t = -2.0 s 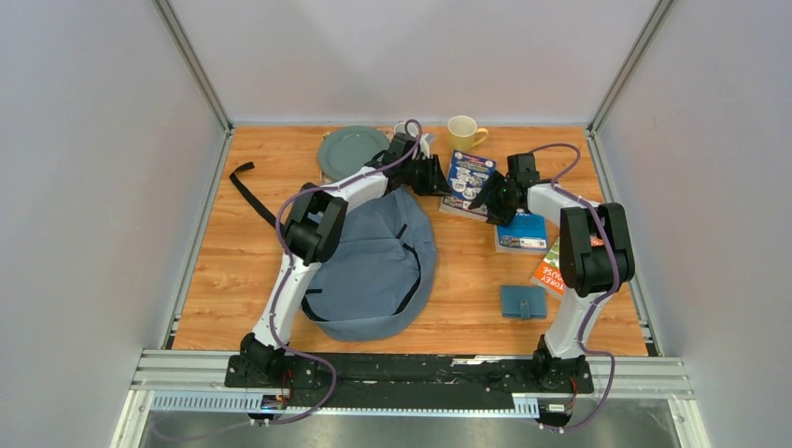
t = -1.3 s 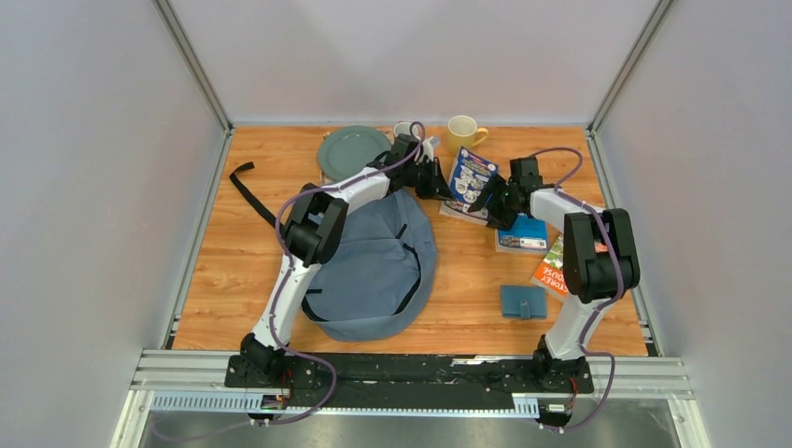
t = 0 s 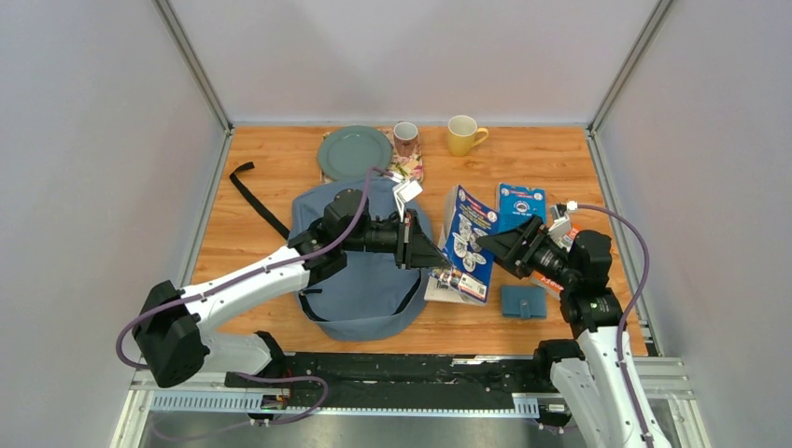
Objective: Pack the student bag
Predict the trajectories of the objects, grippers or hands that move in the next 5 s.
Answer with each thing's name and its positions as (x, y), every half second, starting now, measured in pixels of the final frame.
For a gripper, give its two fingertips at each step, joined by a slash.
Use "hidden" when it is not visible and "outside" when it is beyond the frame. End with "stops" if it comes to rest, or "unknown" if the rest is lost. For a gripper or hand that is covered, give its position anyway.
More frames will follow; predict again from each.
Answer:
dark blue book: (467, 245) (456, 246) (451, 253) (450, 254) (440, 252) (423, 249) (385, 234) (390, 235) (409, 238) (451, 248) (479, 261)
robot's left gripper: (450, 262)/(450, 262) (438, 267)/(438, 267) (399, 254)/(415, 264) (422, 241)/(431, 251) (427, 241)/(427, 252) (409, 242)/(411, 244) (372, 232)/(376, 232) (377, 232)/(379, 232) (379, 234)/(380, 234) (350, 247)/(373, 254) (380, 281)/(397, 297)
robot's right gripper: (478, 239)/(486, 250) (471, 241)/(472, 243) (470, 243)/(471, 245) (470, 245)/(470, 246) (465, 244)/(463, 246) (460, 222)/(470, 229) (439, 282)/(452, 289) (404, 266)/(415, 273) (405, 257)/(407, 259) (461, 268)/(465, 270) (485, 281)/(489, 284)

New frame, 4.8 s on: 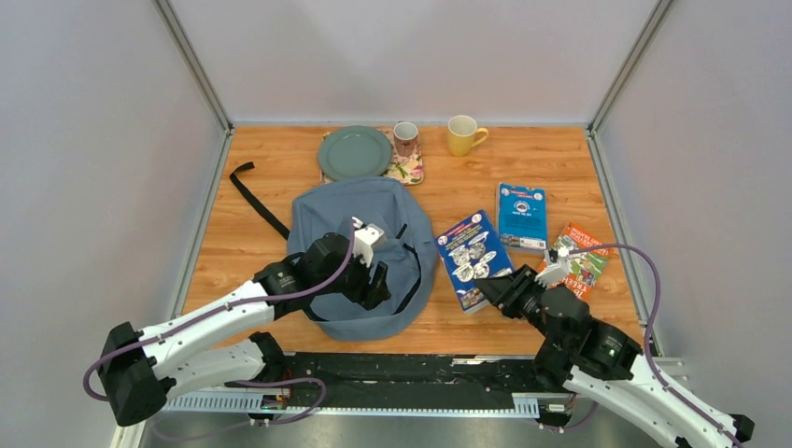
dark blue book: (476, 261) (483, 261) (488, 261) (488, 261) (488, 262) (490, 263) (472, 279) (434, 277) (397, 262) hidden hidden
blue-grey backpack: (364, 259) (364, 259) (364, 259) (364, 259) (366, 258) (373, 258) (383, 257) (391, 257) (387, 260) (378, 259) (370, 257)
robot's left gripper: (370, 279)/(389, 293) (387, 288)/(402, 303) (395, 292)/(407, 302) (397, 297)/(404, 303) (397, 310)/(403, 315) (410, 281)/(410, 281) (422, 223)/(422, 223) (415, 222)/(415, 222) (419, 229)/(419, 229) (415, 229)/(415, 229) (407, 234)/(407, 234)
robot's right gripper: (477, 281)/(481, 284) (488, 282)/(492, 284) (487, 282)/(492, 284) (488, 282)/(492, 285) (487, 283)/(492, 286) (489, 286)/(494, 288) (481, 293)/(485, 296) (437, 300)/(441, 303) (398, 277)/(400, 281) (373, 257)/(376, 261) (365, 252)/(369, 256)

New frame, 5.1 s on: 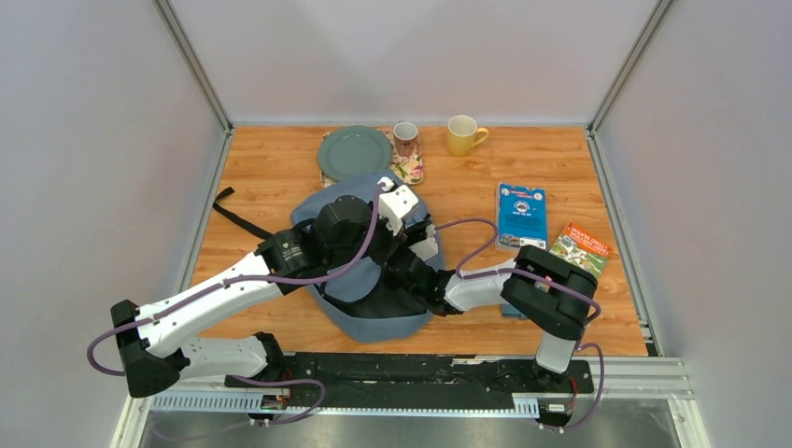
robot's left gripper: (405, 236)/(405, 236) (402, 234)/(402, 234) (403, 237)/(403, 237) (398, 241)/(398, 241) (412, 254)/(429, 274) (467, 201)/(487, 217) (470, 203)/(490, 209) (480, 217)/(498, 220) (484, 219)/(494, 219) stops
robot's right gripper: (365, 255)/(373, 263) (378, 273)/(391, 284) (373, 263)/(379, 268) (410, 255)/(425, 265) (488, 258)/(514, 275) (528, 222)/(557, 245) (530, 202)/(554, 222) (514, 210)/(536, 229) (510, 210)/(530, 229) stops

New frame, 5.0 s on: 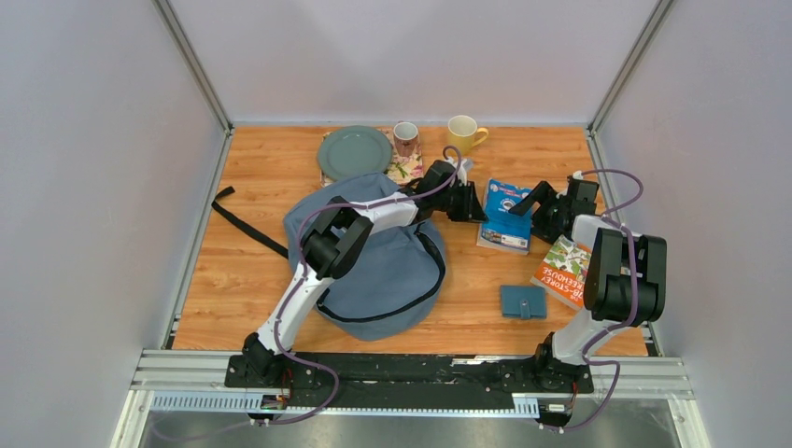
light blue book: (507, 217) (507, 217) (509, 213) (505, 219) (501, 215) (498, 218) (497, 226) (495, 235) (487, 243) (472, 253) (424, 250)
robot's left gripper: (486, 221)/(490, 220) (488, 219)/(494, 219) (495, 217)/(495, 217) (488, 228)/(488, 228) (480, 224)/(480, 224) (472, 224)/(472, 224) (466, 235)/(466, 235) (450, 231)/(457, 238) (453, 222)/(460, 229) (462, 218)/(462, 220) (407, 233)/(410, 234)
robot's right gripper: (510, 209)/(528, 227) (509, 209)/(528, 227) (509, 208)/(527, 227) (509, 218)/(527, 238) (518, 218)/(535, 238) (509, 226)/(523, 239) (501, 233)/(506, 238) (495, 239)/(496, 240) (487, 251)/(487, 251) (473, 260)/(473, 259) (476, 250)/(491, 252)

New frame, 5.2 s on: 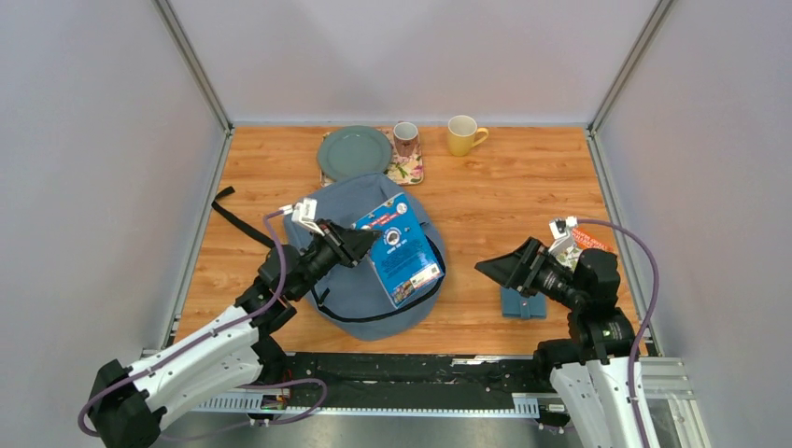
light blue book: (398, 249) (401, 245) (406, 245) (422, 246) (468, 248) (503, 250) (503, 253) (502, 254) (497, 259) (474, 276) (437, 281)
robot's left gripper: (377, 229)/(380, 229) (379, 224)/(381, 223) (383, 228)/(384, 227) (379, 232)/(384, 229) (370, 249)/(394, 257) (387, 282)/(405, 303) (396, 294)/(407, 311) (404, 305)/(404, 305) (396, 274)/(396, 274) (382, 233)/(382, 233) (395, 227)/(395, 227)
robot's right gripper: (476, 264)/(490, 270) (460, 271)/(470, 281) (420, 272)/(433, 280) (430, 270)/(432, 271) (473, 275)/(476, 277) (506, 275)/(510, 277) (503, 277)/(507, 279) (502, 277)/(506, 280) (499, 281)/(503, 284) (487, 299)/(491, 301) (447, 306)/(450, 310)

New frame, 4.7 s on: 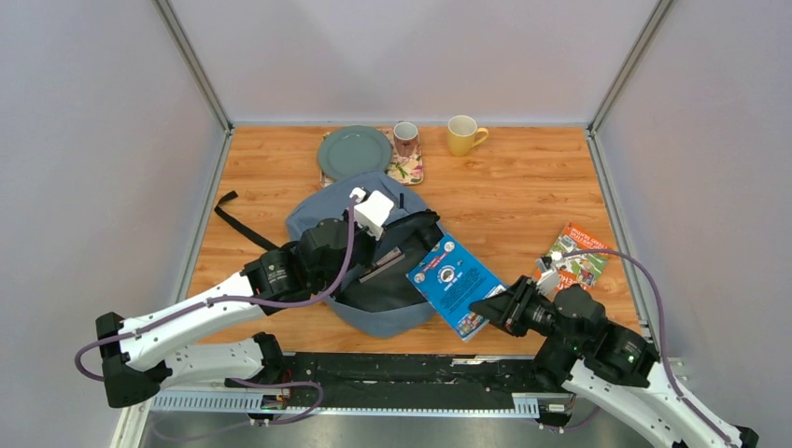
light blue book: (458, 287) (419, 275) (416, 274) (421, 275) (421, 275) (424, 277) (427, 280) (422, 280) (420, 277) (404, 270) hidden
blue-grey backpack: (370, 254) (372, 255) (372, 255) (372, 255) (372, 255) (372, 254) (372, 254) (388, 269) stops
robot's left gripper: (385, 228)/(385, 228) (395, 225)/(395, 225) (400, 243)/(419, 265) (423, 244)/(443, 266) (416, 245)/(437, 265) (417, 251)/(419, 253) (414, 243)/(414, 243) stops
robot's right gripper: (471, 307)/(473, 309) (434, 300)/(436, 304) (427, 296)/(430, 300) (432, 298)/(434, 302) (433, 298)/(435, 302) (434, 298)/(436, 302) (438, 299)/(441, 303) (433, 299)/(436, 303) (430, 294)/(433, 298) (411, 287)/(414, 292) (382, 262)/(385, 266)

